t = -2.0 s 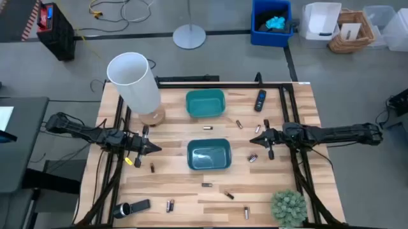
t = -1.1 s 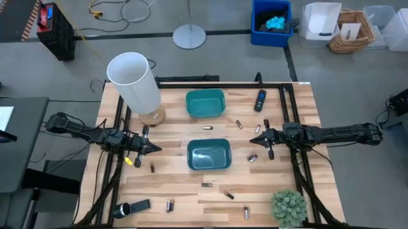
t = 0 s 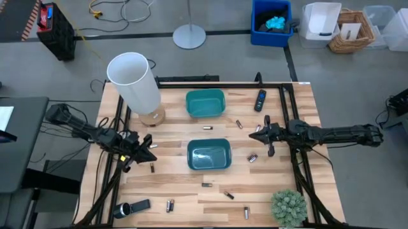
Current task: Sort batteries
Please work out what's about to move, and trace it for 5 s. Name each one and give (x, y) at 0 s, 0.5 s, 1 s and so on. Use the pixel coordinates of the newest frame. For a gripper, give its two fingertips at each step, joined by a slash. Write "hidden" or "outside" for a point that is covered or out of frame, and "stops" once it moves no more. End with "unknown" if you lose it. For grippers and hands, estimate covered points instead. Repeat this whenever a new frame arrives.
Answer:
black and copper battery: (152, 168) (152, 168) hidden hidden hidden hidden hidden hidden hidden hidden (171, 160)
robot's left gripper: (157, 160)/(157, 160) (164, 175)/(164, 175) (168, 189)/(168, 189) (171, 188)/(171, 188) (154, 170)/(158, 172) (147, 167)/(154, 169) (147, 168)/(154, 170) (149, 168)/(153, 170) (151, 168)/(153, 169) (156, 165)/(157, 166) (170, 166)/(171, 167)

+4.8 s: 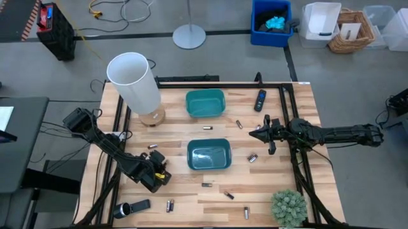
black and copper battery: (166, 163) (178, 154) (191, 145) (204, 136) (200, 115) hidden hidden hidden (200, 113) stops
robot's left gripper: (163, 166)/(164, 167) (183, 166)/(184, 167) (197, 147)/(198, 149) (202, 138)/(203, 139) (199, 114)/(201, 115) (196, 106)/(197, 107) (196, 106)/(199, 107) (197, 105)/(201, 107) (204, 121)/(207, 125) (190, 132)/(193, 138) (184, 135)/(187, 140)
robot's right gripper: (249, 134)/(249, 133) (249, 134)/(249, 133) (249, 134)/(249, 133) (249, 134)/(249, 133) (249, 134)/(249, 133) (249, 134)/(249, 133) (249, 134)/(249, 133) (249, 134)/(249, 133) (249, 137)/(249, 136) (246, 137)/(247, 132) (252, 127)/(258, 124)

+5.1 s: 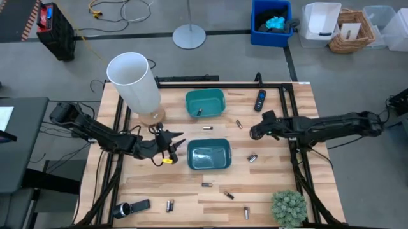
silver and black battery: hidden hidden hidden hidden hidden hidden hidden (212, 153) (212, 160) stops
robot's left gripper: (183, 134)/(186, 139) (183, 133)/(185, 139) (183, 134)/(186, 139) (183, 134)/(186, 139) (183, 134)/(186, 139) (183, 134)/(186, 139) (183, 134)/(186, 139) (183, 133)/(186, 138) (183, 133)/(186, 138) (190, 127)/(192, 133) (190, 98)/(192, 102)
robot's right gripper: (253, 127)/(259, 125) (252, 130)/(259, 128) (254, 130)/(260, 129) (256, 131)/(258, 130) (254, 131)/(256, 130) (247, 129)/(249, 128) (229, 136)/(231, 134) (212, 152)/(213, 150) (208, 161)/(210, 153) (226, 128)/(229, 118) (239, 99)/(244, 93)

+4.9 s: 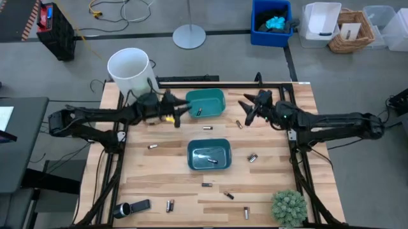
robot's left gripper: (190, 102)/(192, 106) (189, 92)/(190, 97) (197, 106)/(197, 111) (196, 108)/(197, 113) (184, 106)/(185, 110) (178, 105)/(179, 108) (177, 105)/(178, 109) (177, 106)/(178, 109) (178, 108)/(179, 111) (178, 109)/(179, 113) (179, 112)/(180, 115)
robot's right gripper: (238, 101)/(243, 95) (244, 93)/(251, 89) (242, 96)/(248, 91) (224, 117)/(228, 109) (212, 128)/(213, 120) (206, 134)/(206, 128) (205, 131)/(205, 125) (204, 128)/(208, 123) (204, 129)/(212, 126) (197, 125)/(205, 123) (197, 126)/(207, 125)

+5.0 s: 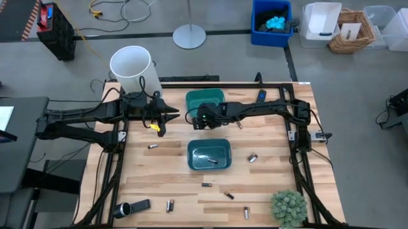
robot's right gripper: (197, 126)/(207, 125) (200, 127)/(215, 126) (200, 129)/(214, 129) (200, 127)/(215, 126) (199, 130)/(214, 130) (193, 131)/(208, 130) (194, 133)/(209, 132) (193, 130)/(208, 130) stops

